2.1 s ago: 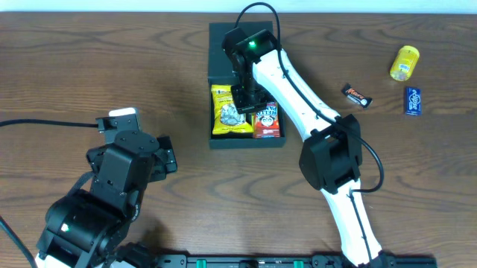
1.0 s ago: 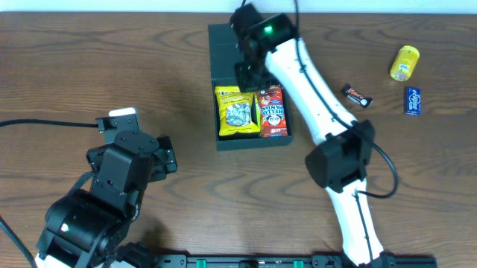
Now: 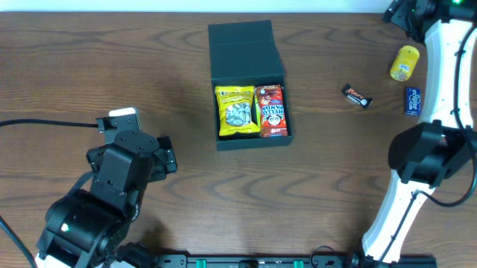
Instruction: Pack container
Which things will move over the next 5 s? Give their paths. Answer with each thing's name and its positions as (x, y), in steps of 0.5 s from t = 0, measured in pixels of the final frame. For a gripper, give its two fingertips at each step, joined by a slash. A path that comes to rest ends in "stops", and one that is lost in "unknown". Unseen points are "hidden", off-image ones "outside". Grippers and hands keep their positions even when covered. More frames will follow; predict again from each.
small yellow bottle: (405, 63) (405, 63) (405, 63) (405, 63) (397, 58) (389, 53) (349, 30) (268, 43) (232, 76) (234, 89) (235, 92)
right gripper: (386, 18)/(408, 33) (387, 38)/(411, 55) (388, 54)/(414, 73) (387, 56)/(413, 74) (383, 53)/(405, 67) (379, 50)/(398, 61) (348, 36)/(357, 28) (272, 54)/(277, 34) (236, 86)/(240, 67) (238, 98)/(241, 79) (239, 92)/(243, 70)

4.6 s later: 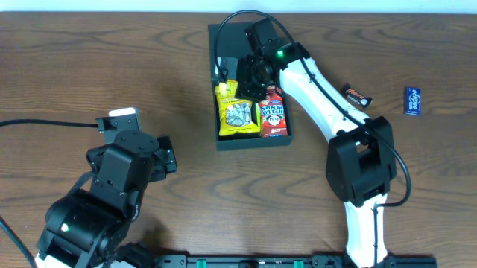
small black candy bar: (357, 96) (357, 96) (357, 96) (357, 96) (357, 96) (357, 96) (356, 96) (346, 88) (323, 68) (255, 82) hidden
right gripper: (238, 98)/(241, 80) (240, 90)/(243, 68) (280, 76)/(288, 53) (343, 75)/(354, 56) (350, 98)/(362, 83) (351, 104)/(360, 90) (352, 102)/(359, 91) (344, 94)/(351, 86) (323, 76)/(330, 69) (254, 89)/(263, 83) (244, 115)/(254, 113)

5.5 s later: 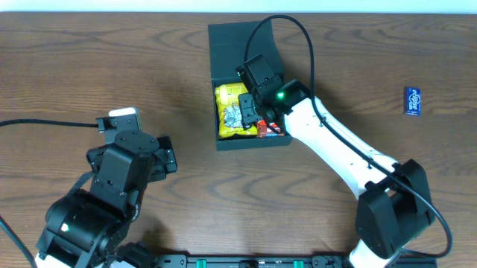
blue Eclipse gum pack: (413, 100) (413, 100) (413, 100) (413, 100) (413, 100) (413, 100) (413, 100) (406, 98) (353, 56) (253, 86) hidden
right gripper: (244, 119)/(256, 117) (257, 106)/(271, 103) (322, 106)/(340, 106) (387, 106)/(409, 109) (396, 106)/(424, 109) (394, 106)/(423, 110) (401, 106)/(419, 109) (397, 103)/(414, 106) (345, 67)/(362, 67) (248, 98)/(265, 93) (228, 123)/(243, 120)

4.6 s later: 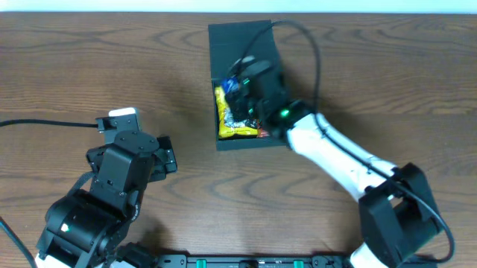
blue Eclipse gum pack: (233, 92) hidden hidden (236, 127) stops
left gripper: (97, 151)/(165, 138) (97, 151)/(165, 138) (97, 151)/(165, 138) (97, 151)/(165, 138) (98, 149)/(167, 136) (131, 129)/(176, 121) (162, 106)/(183, 102) (180, 77)/(184, 74) (192, 62)/(195, 59) (203, 63)/(206, 60) (207, 60)/(209, 57)
right gripper: (229, 104)/(245, 98) (227, 127)/(243, 125) (223, 129)/(245, 126) (234, 115)/(255, 111) (250, 130)/(271, 124) (281, 109)/(299, 106) (305, 90)/(319, 89) (301, 76)/(303, 71) (292, 59)/(293, 56) (281, 54)/(282, 51) (280, 57)/(280, 54)

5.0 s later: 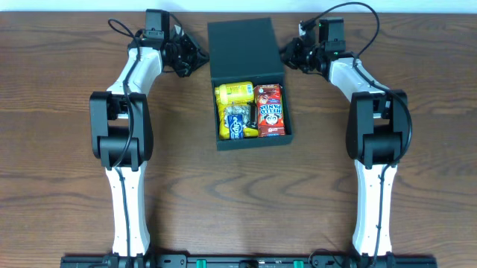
dark green box with hinged lid: (249, 84) (249, 79) (250, 79) (253, 111) stops
left gripper: (207, 60)/(209, 57) (209, 52)/(209, 48) (206, 43)/(207, 39) (208, 66)/(210, 63) (193, 64)/(195, 61) (174, 57)/(176, 52) (122, 109)/(149, 104) (117, 149)/(158, 144) (123, 187)/(175, 182) (125, 203)/(182, 197) (125, 203)/(182, 197)
right gripper: (280, 57)/(280, 54) (282, 49)/(282, 39) (283, 52)/(284, 38) (265, 53)/(265, 48) (284, 46)/(285, 42) (313, 36)/(314, 31) (347, 74)/(346, 61) (345, 124)/(360, 115) (334, 176)/(368, 175) (332, 191)/(382, 208) (333, 191)/(383, 209)

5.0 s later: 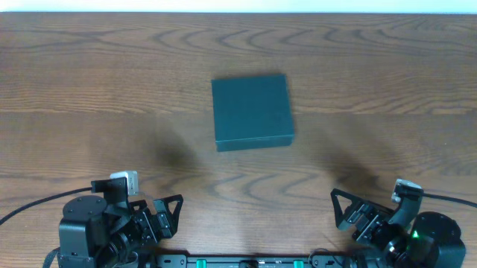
left gripper: (125, 203)/(182, 197) (95, 179)/(142, 156) (97, 173)/(141, 156) (101, 168)/(148, 154) stops
right gripper: (333, 191)/(383, 209) (333, 191)/(383, 209) (333, 191)/(383, 209) (333, 191)/(383, 209) (333, 191)/(383, 209) (334, 191)/(384, 209) (336, 190)/(384, 206) (322, 178)/(364, 188) (310, 188)/(354, 188) (305, 191)/(350, 188) (305, 191)/(350, 188)

